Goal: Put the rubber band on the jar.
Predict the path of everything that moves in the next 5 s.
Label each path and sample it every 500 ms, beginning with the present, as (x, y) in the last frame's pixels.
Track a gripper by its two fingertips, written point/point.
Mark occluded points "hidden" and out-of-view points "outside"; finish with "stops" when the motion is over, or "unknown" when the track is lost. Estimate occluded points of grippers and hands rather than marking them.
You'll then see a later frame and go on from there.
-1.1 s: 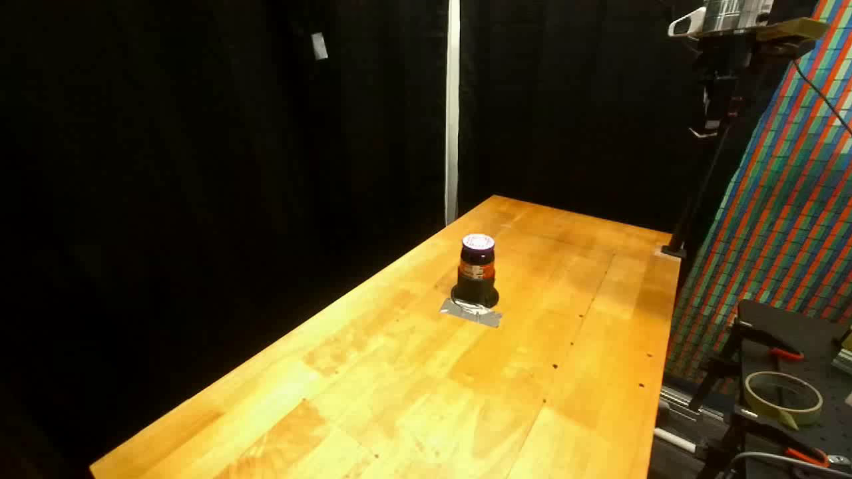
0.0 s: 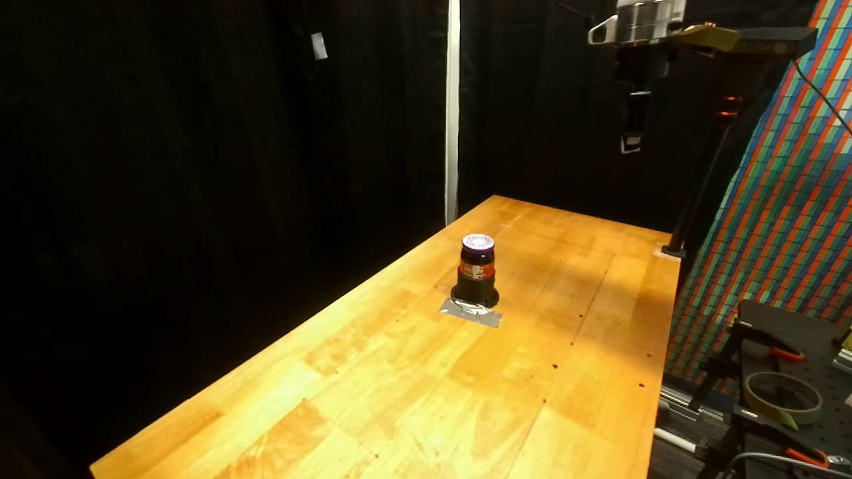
thin rubber band: (631, 145) (556, 178) (481, 210) (467, 234) (467, 243) (474, 242) (481, 241) (483, 244) (491, 250) stops
gripper: (628, 142)/(630, 157) (534, 175)/(523, 192) (490, 205)/(474, 219) (476, 230)/(459, 243) (477, 240)/(460, 253) (485, 241)/(468, 255) (490, 241)/(473, 254) (495, 242)/(477, 255) (522, 251)/(504, 265) (519, 250)/(501, 264) (512, 255)/(496, 271)

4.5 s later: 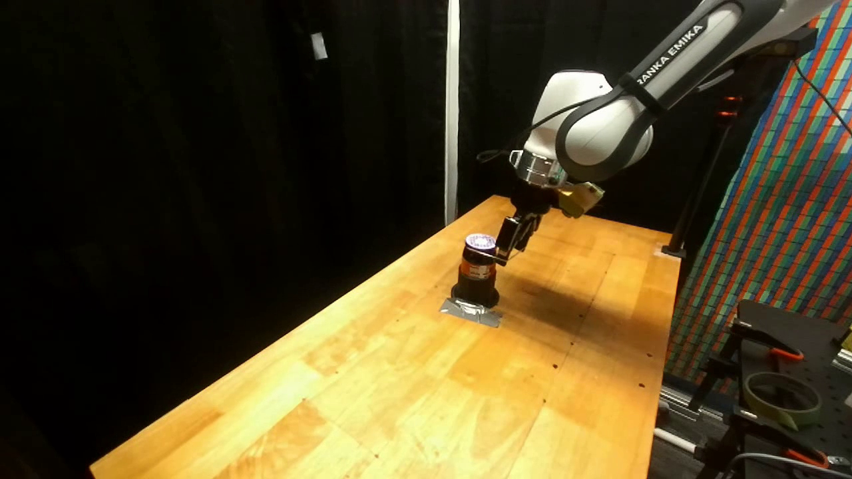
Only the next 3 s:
gripper: (519, 250)/(502, 264) (512, 255)/(496, 270) (508, 251)/(493, 267) (507, 250)/(491, 267) (506, 259)/(495, 272) (504, 259)/(503, 261) (499, 245)/(498, 247)

